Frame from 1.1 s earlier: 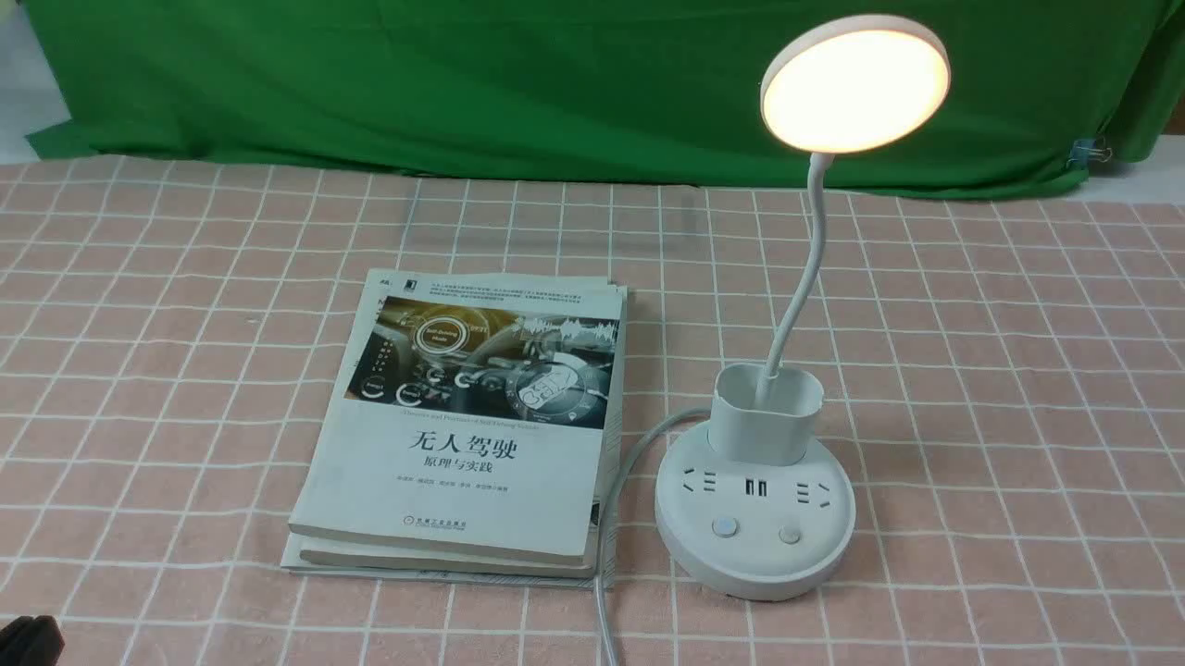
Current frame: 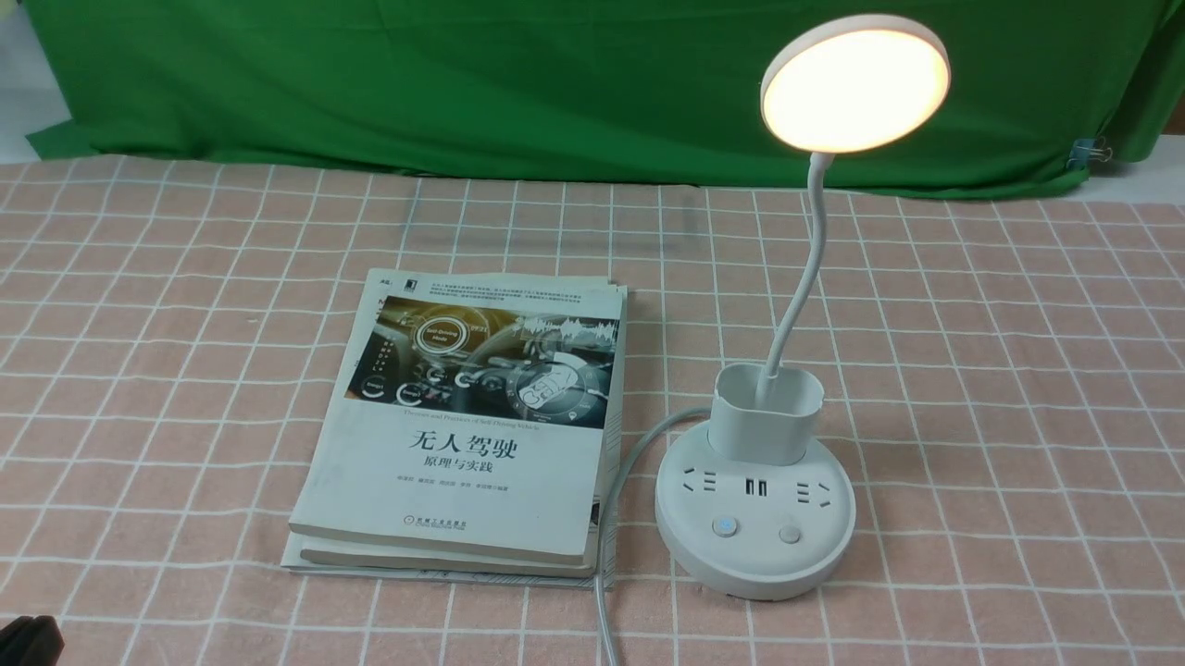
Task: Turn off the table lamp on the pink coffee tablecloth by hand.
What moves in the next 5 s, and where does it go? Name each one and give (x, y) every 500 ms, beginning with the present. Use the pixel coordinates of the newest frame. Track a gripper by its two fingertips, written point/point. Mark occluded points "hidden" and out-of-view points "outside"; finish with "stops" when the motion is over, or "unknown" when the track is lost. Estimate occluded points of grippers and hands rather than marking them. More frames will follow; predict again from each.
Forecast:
robot's right gripper: outside outside outside (1159, 497)/(1167, 497) (792, 462)/(798, 460) (763, 482)/(768, 480) (758, 463)/(763, 461) (758, 487)/(763, 485) (761, 462)/(766, 460) (769, 477)/(775, 475) (918, 497)/(926, 493)

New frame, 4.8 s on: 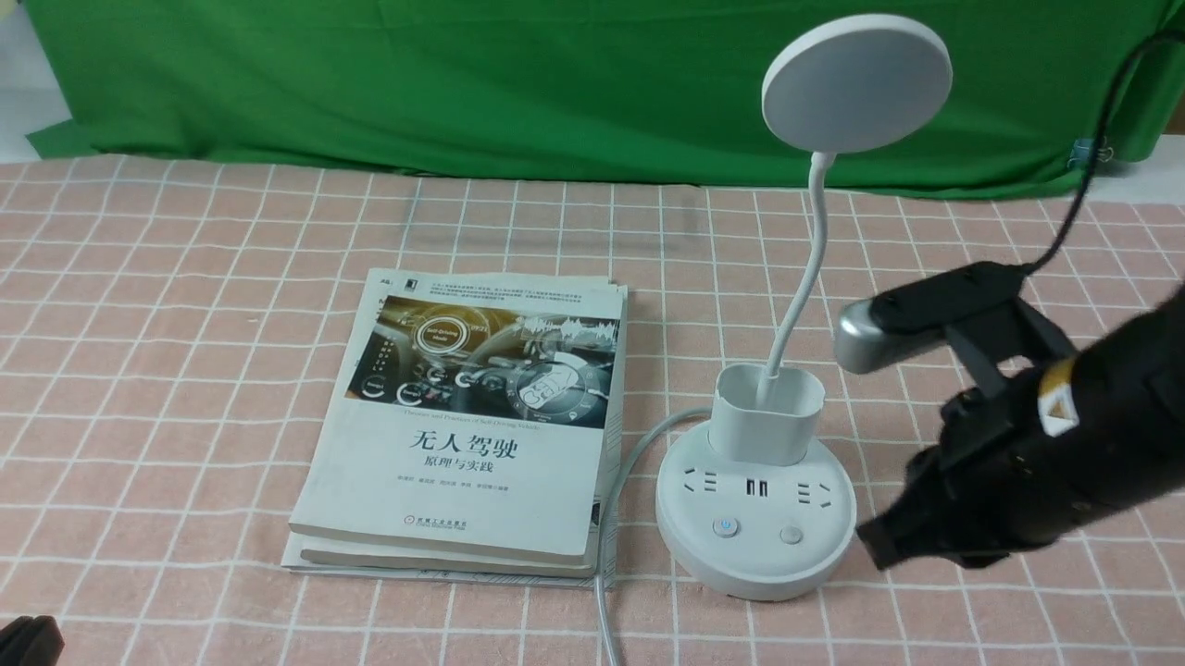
robot's right gripper: (861, 484)/(867, 481) (949, 432)/(961, 427) (1128, 493)/(1135, 492) outside outside outside outside outside stops

